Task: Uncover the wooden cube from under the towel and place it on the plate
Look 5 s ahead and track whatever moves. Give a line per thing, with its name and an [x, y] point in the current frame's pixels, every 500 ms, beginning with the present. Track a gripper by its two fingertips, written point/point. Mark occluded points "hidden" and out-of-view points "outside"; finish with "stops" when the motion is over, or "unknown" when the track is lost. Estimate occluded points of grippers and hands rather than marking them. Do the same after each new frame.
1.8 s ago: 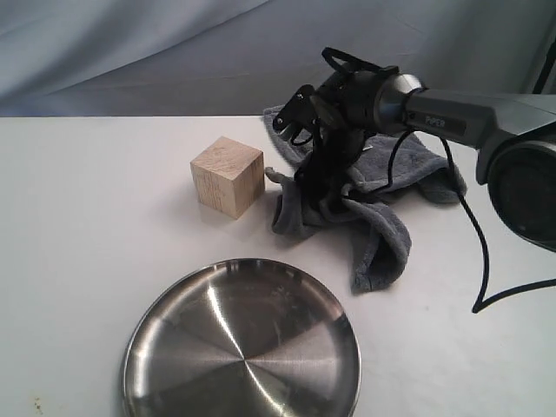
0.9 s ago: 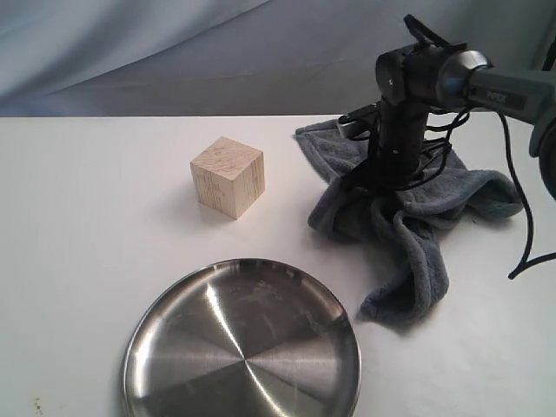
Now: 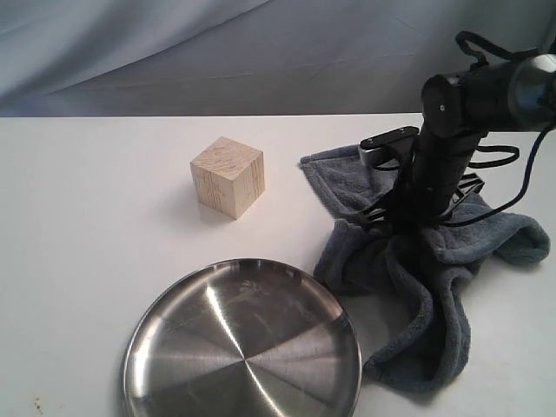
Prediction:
wooden cube: [228, 177] [228, 177] [228, 177] [228, 177] [228, 177] [228, 177] [228, 177] [228, 177] [228, 177] [228, 177] [226, 166]
robot's right gripper: [400, 238]/[413, 233] [362, 196]/[411, 164] [280, 174]/[323, 120] [204, 140]/[253, 103] [211, 176]/[246, 137] [208, 173]/[244, 135] [211, 193]/[247, 158] [212, 198]/[251, 167] [215, 195]/[248, 167] [216, 193]/[247, 168] [216, 185]/[246, 157]

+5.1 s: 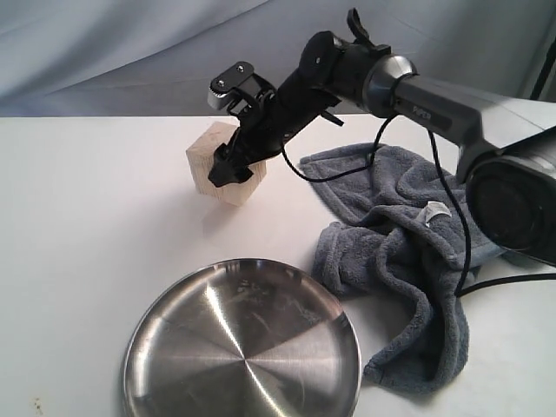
wooden cube: [226, 163] [204, 140] [205, 135] [224, 173] [243, 212] [242, 322] [263, 318] [251, 333] [253, 339] stops
robot's right gripper: [216, 180]/[245, 151] [192, 155]/[220, 125] [196, 153]/[224, 123] [208, 170]/[239, 133] [239, 239]/[267, 192] [240, 357]/[263, 285] [264, 358]/[288, 286] [247, 370]/[273, 302] [247, 376]/[275, 312] [247, 376]/[275, 312] [238, 392]/[271, 315]

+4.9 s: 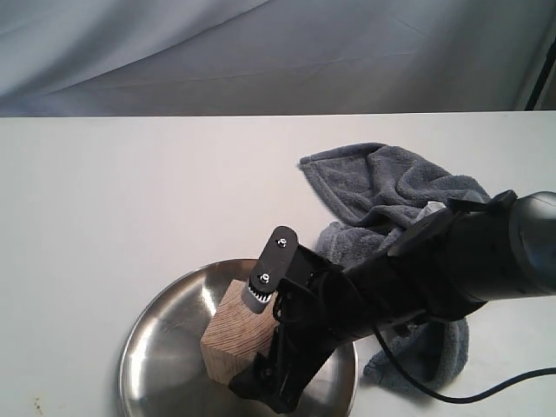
robot's right gripper: [239, 391]/[271, 316] [221, 323]/[261, 239] [259, 249]/[271, 221] [280, 219]/[280, 219] [319, 189]/[319, 189] [429, 66]/[429, 66] [376, 90]/[376, 90] [481, 105]/[481, 105] outside outside outside

